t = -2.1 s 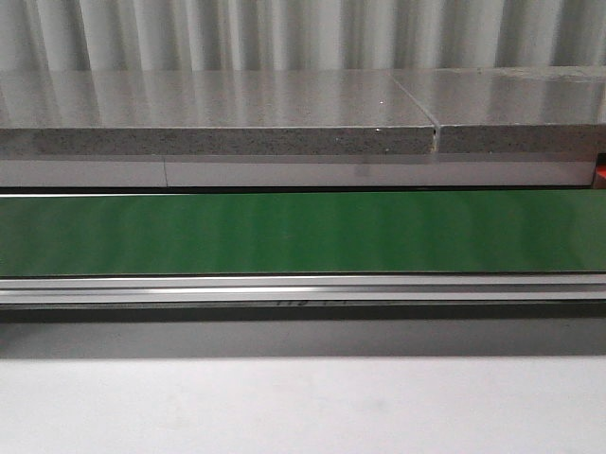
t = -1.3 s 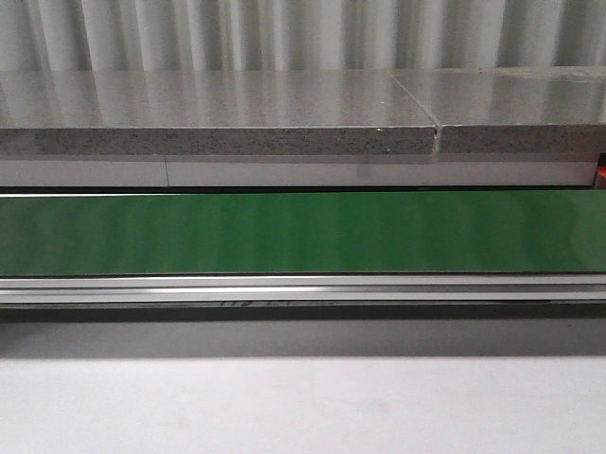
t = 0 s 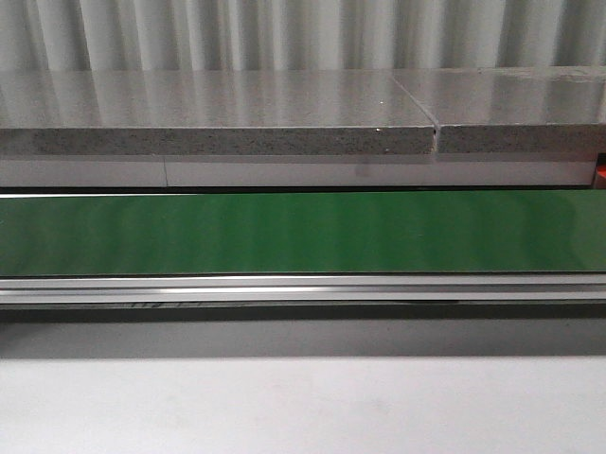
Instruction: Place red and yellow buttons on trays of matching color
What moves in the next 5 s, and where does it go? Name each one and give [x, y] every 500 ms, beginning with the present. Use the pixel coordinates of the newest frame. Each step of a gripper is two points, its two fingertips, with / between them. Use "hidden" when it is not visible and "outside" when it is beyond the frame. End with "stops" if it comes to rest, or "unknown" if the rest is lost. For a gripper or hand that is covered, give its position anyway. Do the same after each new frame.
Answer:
red mushroom push button: hidden hidden hidden hidden hidden [2, 225] [11, 206] [37, 204] [73, 204] [105, 204] [135, 203]

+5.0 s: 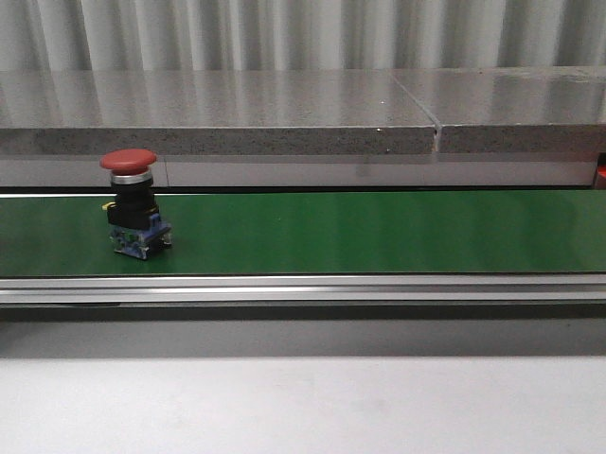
red mushroom push button: [135, 203] [167, 203] [199, 203] [232, 202] [267, 202] [299, 202] [331, 201] [365, 201] [396, 201] [426, 200] [456, 183]
yellow mushroom push button: hidden hidden hidden [0, 218] [6, 207] [23, 200] [51, 199] [83, 199] [112, 199] [142, 199] [170, 198]
robot's right gripper: outside outside outside outside outside outside outside [594, 62]/outside [481, 110]/[540, 112] [426, 181]/[475, 173] [430, 181]/[460, 175]

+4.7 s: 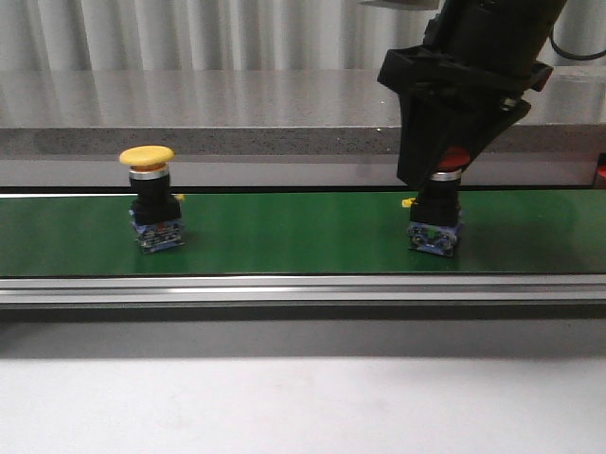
red mushroom push button: [438, 200] [469, 171] hidden hidden hidden hidden hidden hidden hidden hidden hidden
yellow mushroom push button: [153, 199] [182, 198] [217, 198] [251, 198] [283, 198] [314, 197] [345, 197] [377, 196] [410, 196] [444, 196] [478, 196]
robot's right gripper: [427, 182]/[458, 176] [459, 151]/[491, 147] outside outside outside outside outside outside outside [583, 52]/outside [499, 126]/[567, 134]

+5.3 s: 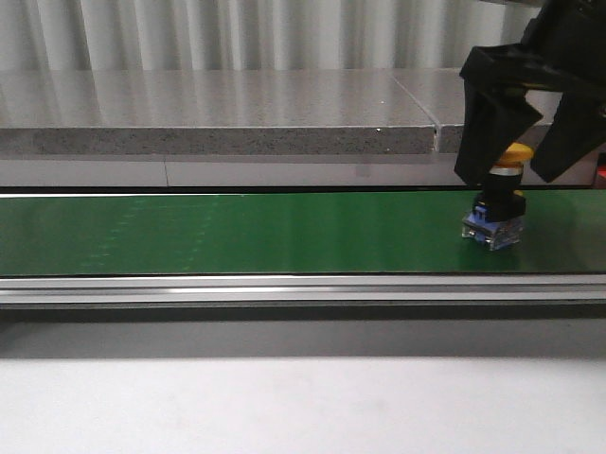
robot's right gripper: [491, 179]/[552, 177] [500, 172]/[534, 170] outside outside outside outside outside outside outside outside outside

